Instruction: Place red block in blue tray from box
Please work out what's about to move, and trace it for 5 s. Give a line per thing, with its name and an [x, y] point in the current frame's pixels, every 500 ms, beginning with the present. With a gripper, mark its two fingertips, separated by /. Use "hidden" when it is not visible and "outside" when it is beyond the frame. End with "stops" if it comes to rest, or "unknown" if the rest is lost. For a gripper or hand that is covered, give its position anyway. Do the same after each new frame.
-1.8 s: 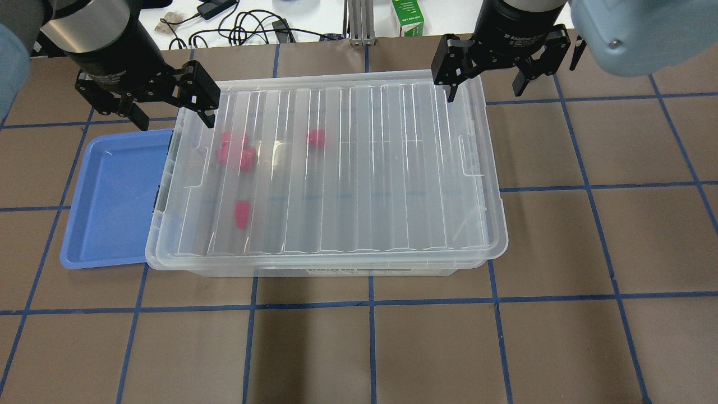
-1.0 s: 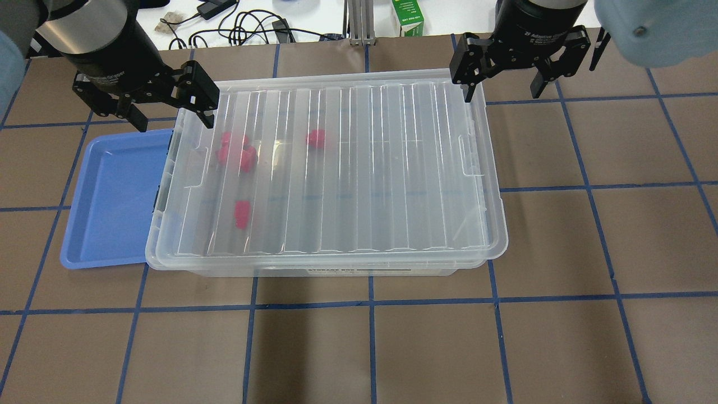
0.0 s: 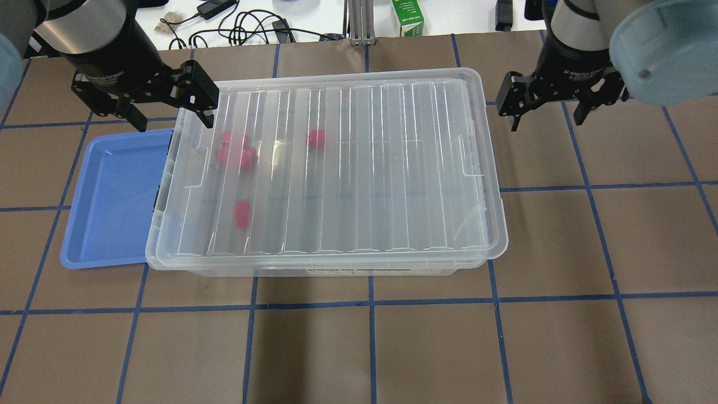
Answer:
clear plastic box lid: [329, 167] [329, 167] [347, 167] [371, 166] [408, 164] [444, 163] [452, 163] stops
robot's left gripper: [148, 126]/[209, 122] [148, 126]/[209, 122] [149, 126]/[210, 122] [149, 126]/[210, 122] [149, 126]/[210, 122] [155, 130]/[214, 125] [163, 130]/[220, 125] [178, 150]/[230, 145] [190, 169]/[239, 165] [204, 190]/[249, 186] [218, 208]/[260, 204]
robot's right gripper: [514, 125]/[574, 120] [486, 146]/[536, 143] [486, 152]/[535, 148] [528, 151]/[580, 143] [586, 149]/[642, 138] [608, 148]/[667, 136] [560, 122]/[616, 116] [510, 113]/[569, 106] [490, 116]/[550, 114] [493, 94]/[553, 92] [496, 93]/[557, 90]

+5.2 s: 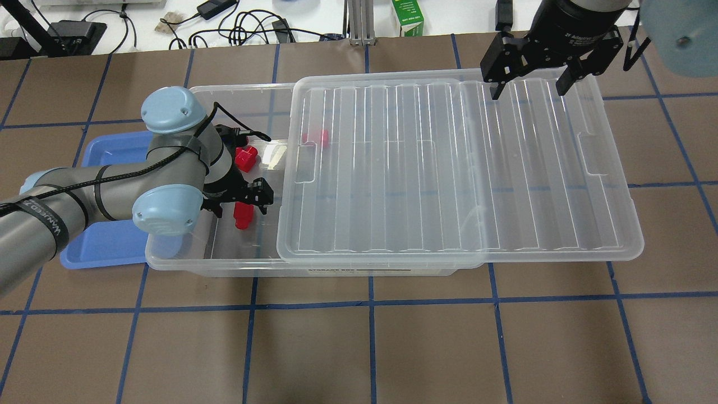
clear plastic box lid: [452, 163] [452, 163] [452, 163] [452, 163] [452, 163] [452, 163] [452, 163] [452, 163] [452, 163] [441, 163] [413, 163]
red block: [242, 213] [242, 213] [242, 213] [241, 212] [234, 193] [216, 156] [161, 141] [115, 159] [111, 190] [118, 202] [121, 201]
robot's left gripper: [223, 213]/[263, 209] [226, 211]/[266, 208] [229, 213]/[267, 210] [236, 215]/[255, 214] [233, 196]/[248, 196] [215, 158]/[231, 157] [167, 138]/[184, 136] [106, 162]/[122, 159] [111, 191]/[125, 189] [105, 204]/[127, 199] [94, 176]/[133, 168]
robot's right gripper: [496, 93]/[557, 90] [496, 93]/[557, 90] [496, 95]/[557, 92] [496, 95]/[557, 92] [496, 96]/[557, 93] [543, 92]/[607, 88] [630, 117]/[694, 117] [655, 163]/[713, 166] [642, 179]/[697, 183] [622, 180]/[675, 182] [580, 177]/[630, 175]

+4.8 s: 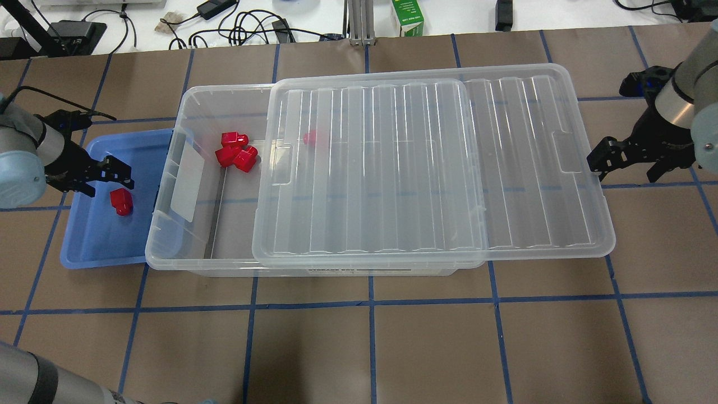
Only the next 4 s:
clear plastic box lid: [425, 163] [391, 164] [357, 165] [341, 166] stops
robot's left gripper: [98, 192]/[131, 185] [87, 144]/[132, 133] [116, 128]/[171, 116] [138, 138]/[198, 134] [149, 130]/[209, 125] [152, 134]/[210, 128] [157, 136]/[215, 131] stops
robot's right gripper: [596, 178]/[648, 177] [545, 174]/[595, 170] [510, 170]/[559, 165] [516, 141]/[569, 134] [498, 117]/[559, 112] [489, 121]/[551, 117] stops

